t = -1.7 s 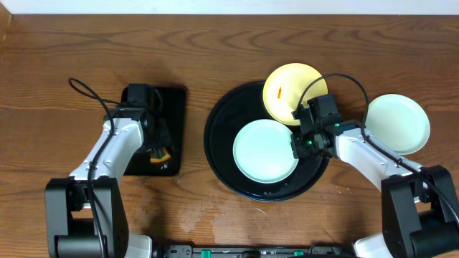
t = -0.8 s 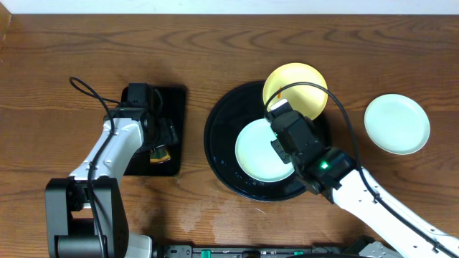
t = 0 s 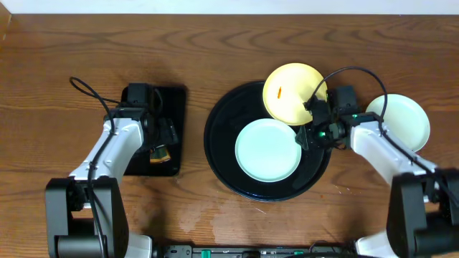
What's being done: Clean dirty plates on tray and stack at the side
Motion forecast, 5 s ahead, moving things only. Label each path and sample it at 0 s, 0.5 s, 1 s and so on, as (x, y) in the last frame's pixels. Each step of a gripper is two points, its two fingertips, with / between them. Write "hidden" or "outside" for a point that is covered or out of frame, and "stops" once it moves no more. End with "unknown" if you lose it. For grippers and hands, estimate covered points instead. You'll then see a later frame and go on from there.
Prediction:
pale green plate: (268, 150) (266, 150) (265, 149) (265, 149) (261, 147) (260, 138) (263, 130) (265, 128) stops
robot's right gripper: (295, 140)/(304, 139) (292, 142)/(292, 142) (290, 123)/(290, 123) (290, 137)/(298, 136) (284, 138)/(284, 138) (291, 122)/(291, 122) (291, 113)/(291, 113) (281, 116)/(281, 116) stops

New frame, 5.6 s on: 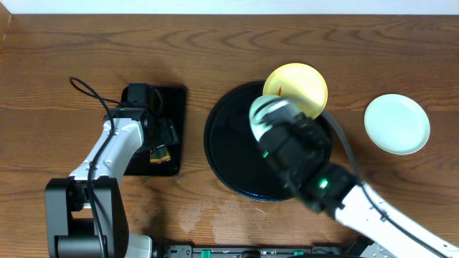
pale green plate: (277, 124) (344, 110) (392, 118) (395, 120) (399, 123) stops
yellow plate: (295, 94) (295, 94) (295, 94) (295, 94) (295, 94) (290, 109) (285, 125) (281, 139) (280, 139) (274, 142) (274, 142)
robot's left gripper: (143, 147)/(170, 138) (143, 146)/(170, 138) (143, 146)/(170, 138) (143, 146)/(170, 138) (143, 146)/(170, 138) (143, 146)/(170, 138) (143, 146)/(170, 138) (143, 146)/(170, 138) (138, 151)/(166, 145) (156, 150)/(181, 140) (152, 141)/(163, 137)
robot's right gripper: (304, 115)/(304, 115) (374, 115)/(374, 115) (422, 145)/(422, 145) (403, 114)/(412, 126) (319, 105)/(337, 105) (321, 105)/(321, 105) (324, 139)/(324, 139) (304, 131)/(317, 133) (302, 137)/(307, 136) (302, 137)/(302, 137) (302, 137)/(302, 137)

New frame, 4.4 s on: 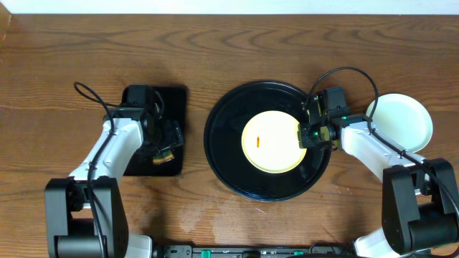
orange and green sponge: (162, 153) (162, 152) (162, 151) (162, 152) (167, 145) (207, 131) (264, 135) (266, 141) (263, 132) (238, 118) (191, 129)
robot's left gripper: (155, 151)/(181, 141) (150, 141)/(164, 135) (153, 141)/(162, 138) (150, 143)/(162, 139) (157, 153)/(158, 152) (204, 117)/(205, 117) (272, 135)/(273, 135) (264, 138)/(266, 138) (238, 128)/(240, 128) (210, 111)/(211, 111) (163, 114)/(164, 113)

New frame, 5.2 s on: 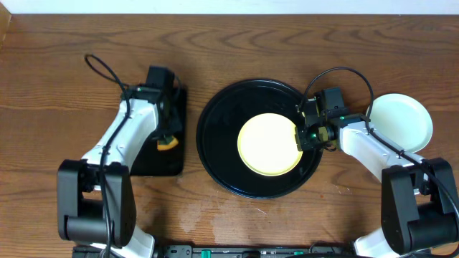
yellow plate: (270, 145) (271, 144) (274, 142) (269, 143) (264, 146) (263, 146) (263, 146) (259, 147) (253, 149) (250, 150) (248, 158)
robot's left gripper: (162, 132)/(163, 131) (162, 130)/(184, 124) (166, 128)/(193, 120) stops
robot's right gripper: (299, 138)/(299, 138) (297, 137)/(297, 137) (304, 127)/(304, 127) (296, 132)/(296, 132) (287, 134)/(291, 133) (288, 136)/(288, 136) (295, 118)/(295, 118) (296, 139)/(306, 138) (284, 142)/(289, 142) (285, 139)/(292, 138) (272, 145)/(272, 145)

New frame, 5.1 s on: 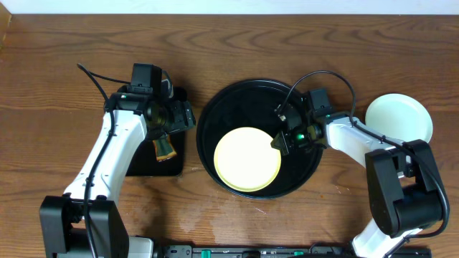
yellow plate: (247, 159) (255, 153) (262, 147) (265, 144) (265, 144) (265, 142) (265, 140) (264, 141) (261, 142) (258, 142) (256, 141)
robot's right gripper: (273, 144)/(273, 144) (289, 125)/(289, 125) (294, 125)/(297, 124) (290, 136)/(298, 135) (289, 135)/(289, 135) (296, 118)/(296, 118) (289, 127)/(305, 122) (287, 133)/(287, 133) (291, 120)/(291, 120) (280, 122)/(294, 117) (275, 126)/(275, 126)

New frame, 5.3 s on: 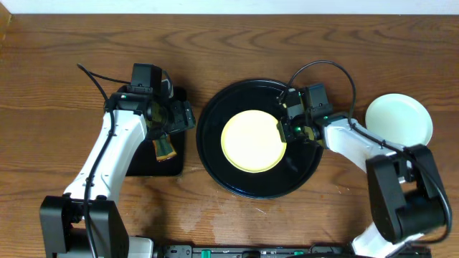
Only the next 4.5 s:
yellow plate: (254, 141) (261, 138) (263, 137) (262, 145) (256, 154) (256, 154) (256, 153) (252, 154) (257, 147) (266, 135)
robot's right gripper: (279, 125)/(279, 125) (289, 118)/(289, 118) (290, 113)/(290, 113) (282, 140)/(292, 137) (284, 150)/(284, 150) (291, 128)/(291, 128) (290, 146)/(301, 143) (278, 152)/(278, 152) (285, 138)/(285, 138) (301, 118)/(301, 118)

